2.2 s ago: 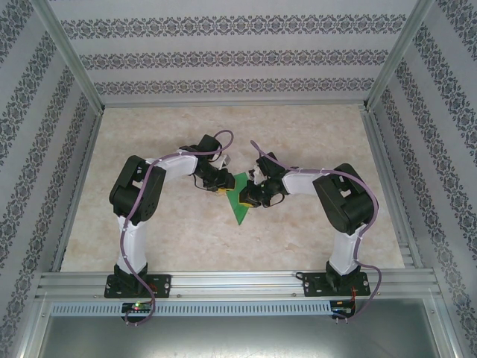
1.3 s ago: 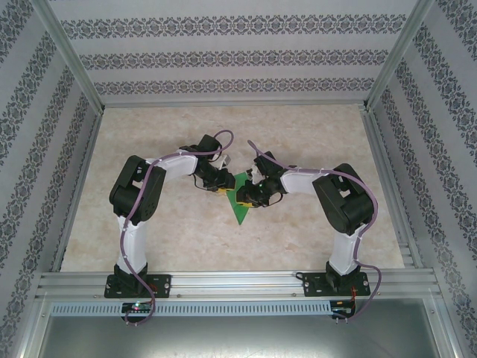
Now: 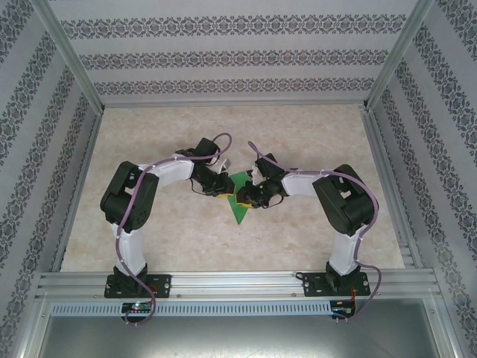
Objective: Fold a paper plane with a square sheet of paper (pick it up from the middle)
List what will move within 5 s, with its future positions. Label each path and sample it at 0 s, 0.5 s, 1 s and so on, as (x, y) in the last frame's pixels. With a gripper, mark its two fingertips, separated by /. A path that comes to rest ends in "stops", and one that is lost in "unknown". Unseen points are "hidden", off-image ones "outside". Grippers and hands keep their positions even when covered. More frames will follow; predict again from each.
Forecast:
robot's left gripper: (230, 195)/(234, 194) (233, 201)/(237, 200) (233, 205)/(236, 204) stops
robot's right gripper: (237, 203)/(240, 204) (239, 205)/(240, 205) (239, 205)/(240, 205) (240, 205)/(240, 205) (244, 205)/(245, 206) (249, 197)/(250, 197) (251, 199)/(251, 200) (261, 196)/(262, 196) (252, 205)/(252, 205) (243, 210)/(243, 210) (243, 210)/(243, 211)

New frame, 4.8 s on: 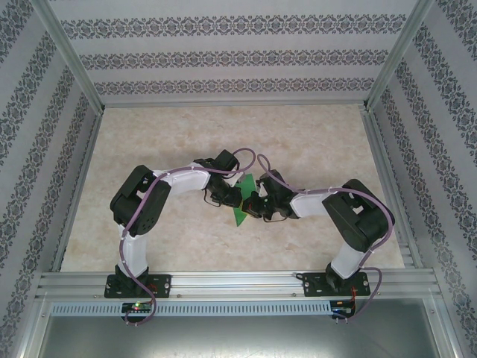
robot's right gripper: (242, 210)/(242, 210) (245, 213)/(245, 213) (243, 218)/(243, 218) (241, 216)/(241, 216) (239, 217)/(239, 217) (239, 218)/(239, 218) (239, 218)/(239, 218) (239, 218)/(239, 218) (240, 218)/(241, 218) stops

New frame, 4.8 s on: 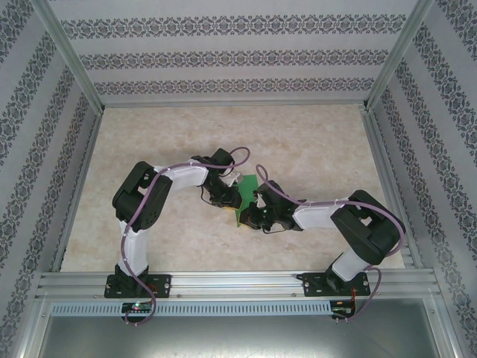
robot's right gripper: (239, 221)/(240, 222) (239, 222)/(240, 222) (237, 223)/(238, 223) (234, 225)/(235, 225) (236, 226)/(236, 226) (241, 218)/(241, 218) (239, 222)/(239, 222) (248, 205)/(248, 205) (259, 205)/(259, 205) (261, 199)/(264, 201) (257, 200)/(261, 203)

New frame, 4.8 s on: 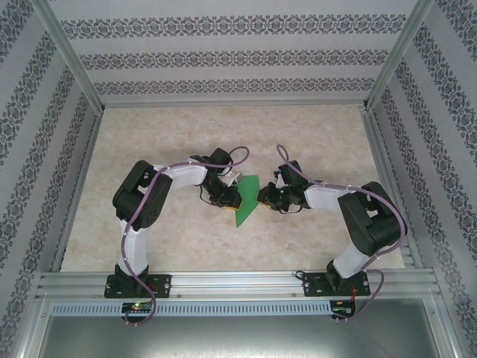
robot's left gripper: (235, 209)/(239, 210) (235, 209)/(239, 210) (235, 209)/(239, 209) (233, 202)/(239, 202) (230, 199)/(237, 197) (234, 202)/(237, 201) (236, 202)/(238, 202) (236, 202)/(237, 202) (236, 202)/(237, 202) (233, 200)/(237, 199) (238, 208)/(241, 208)

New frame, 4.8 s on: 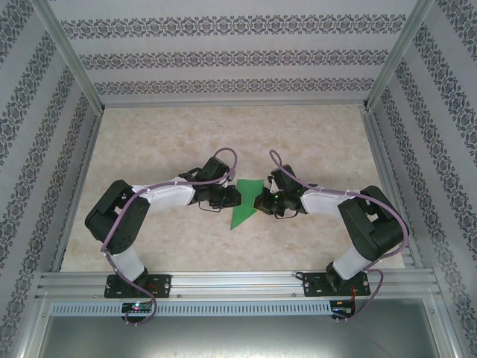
robot's right gripper: (255, 207)/(255, 207) (253, 206)/(255, 207) (252, 207)/(254, 208) (249, 207)/(250, 207) (245, 204)/(245, 204) (244, 204)/(244, 204) (245, 205)/(245, 205) (246, 206)/(246, 206) (243, 204)/(243, 204) (241, 203)/(241, 203) (242, 199)/(242, 199)

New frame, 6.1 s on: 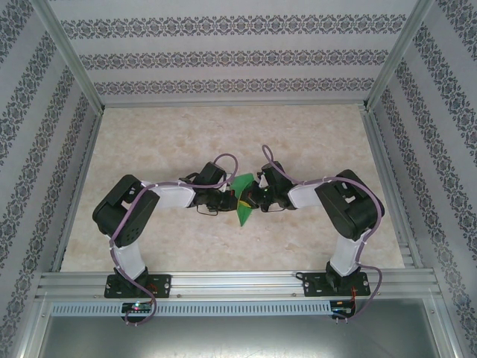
robot's left gripper: (236, 207)/(237, 207) (236, 207)/(236, 207) (232, 200)/(234, 200) (226, 195)/(231, 194) (226, 193)/(232, 190) (229, 189)/(235, 186) (234, 189)/(238, 187) (235, 193)/(235, 193) stops
robot's right gripper: (240, 200)/(240, 200) (238, 199)/(238, 200) (238, 199)/(238, 199) (236, 198)/(238, 200) (234, 196)/(238, 200) (233, 196)/(238, 200) (233, 198)/(238, 201) (234, 199)/(239, 202) (237, 200)/(242, 203) (247, 216)/(253, 215) (247, 222)/(253, 220)

